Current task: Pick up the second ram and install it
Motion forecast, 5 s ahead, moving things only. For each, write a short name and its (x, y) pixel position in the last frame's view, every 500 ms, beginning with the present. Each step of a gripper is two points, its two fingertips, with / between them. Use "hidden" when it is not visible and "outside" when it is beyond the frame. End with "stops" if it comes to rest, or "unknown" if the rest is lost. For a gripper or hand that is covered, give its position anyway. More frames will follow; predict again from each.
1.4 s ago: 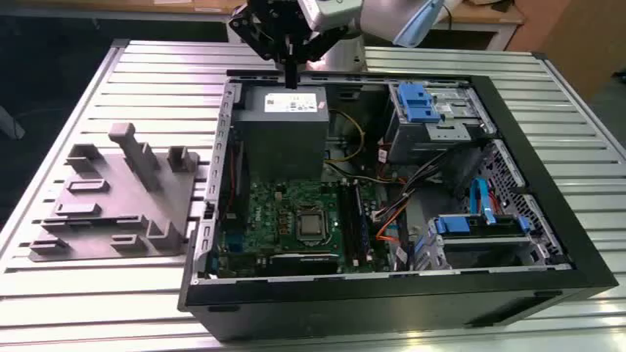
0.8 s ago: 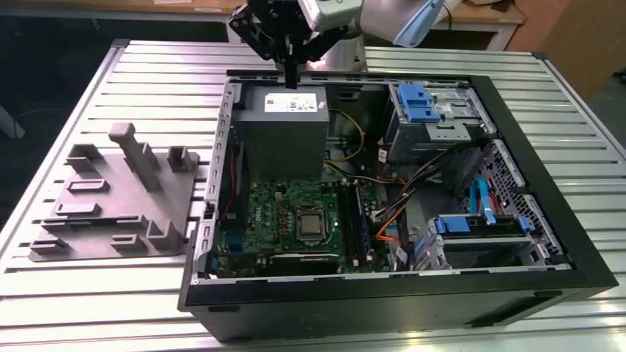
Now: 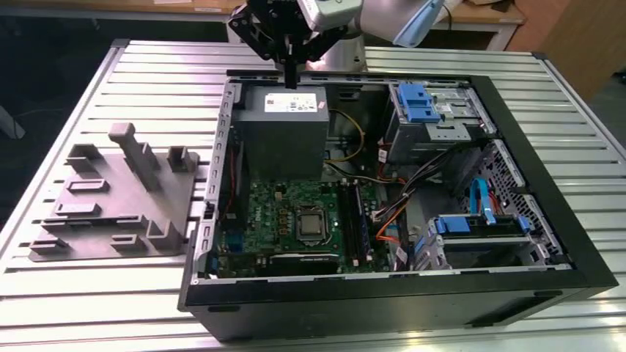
gripper: (292, 90)/(292, 90) (286, 90)/(286, 90) (278, 90)/(278, 90) (269, 90)/(268, 90) (258, 91)/(258, 91) (248, 91)/(247, 91) (236, 92)/(236, 92) (224, 92)/(224, 92) (214, 92)/(214, 92) (204, 93)/(204, 93) (196, 93)/(196, 93)

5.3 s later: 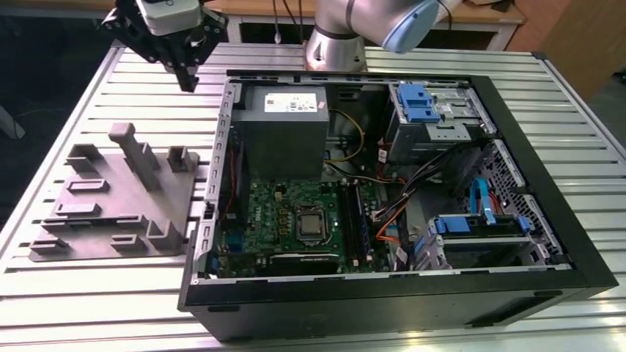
gripper: (191, 94)/(191, 94) (182, 94)/(182, 94) (171, 95)/(171, 95) (159, 96)/(159, 96) (146, 97)/(146, 97) (134, 97)/(134, 97) (121, 98)/(121, 98) (109, 99)/(108, 99) (101, 100)/(100, 100) (96, 105)/(96, 105) (92, 109)/(92, 109)

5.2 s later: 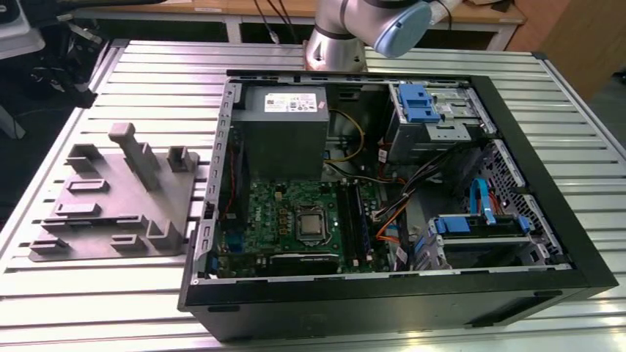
gripper: (91, 111)/(90, 111) (87, 115)/(87, 115) (83, 120)/(83, 120) (80, 124)/(80, 124) (78, 129)/(77, 129) (76, 133)/(75, 133) (73, 139)/(73, 139) (73, 144)/(73, 144) (75, 150)/(74, 150) (76, 157)/(76, 157) (78, 163)/(78, 163)

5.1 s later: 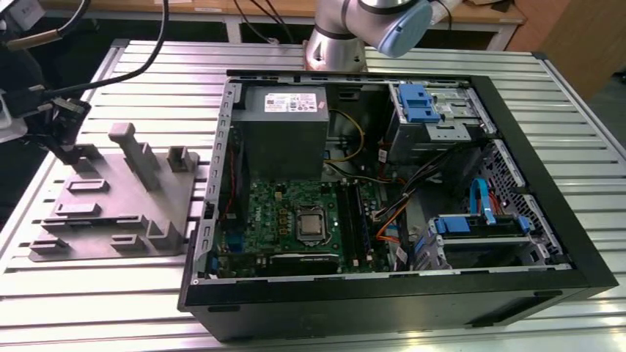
gripper: (78, 165)/(78, 165) (80, 170)/(80, 170) (83, 176)/(83, 176) (84, 180)/(84, 180) stops

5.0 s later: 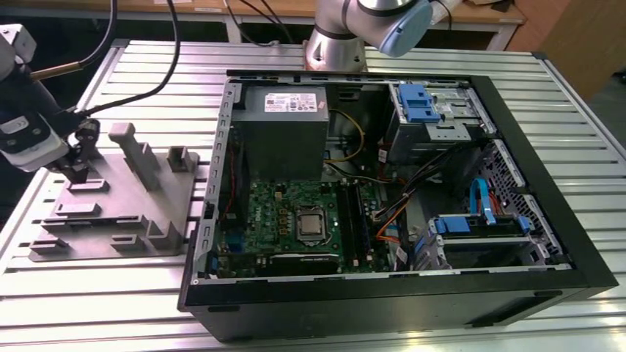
gripper: (86, 184)/(85, 184) (86, 185)/(86, 185) (86, 186)/(86, 186) (86, 187)/(86, 187) (87, 188)/(87, 188) (87, 189)/(87, 189) (88, 191)/(88, 191) (89, 192)/(88, 193) (89, 194)/(89, 194) stops

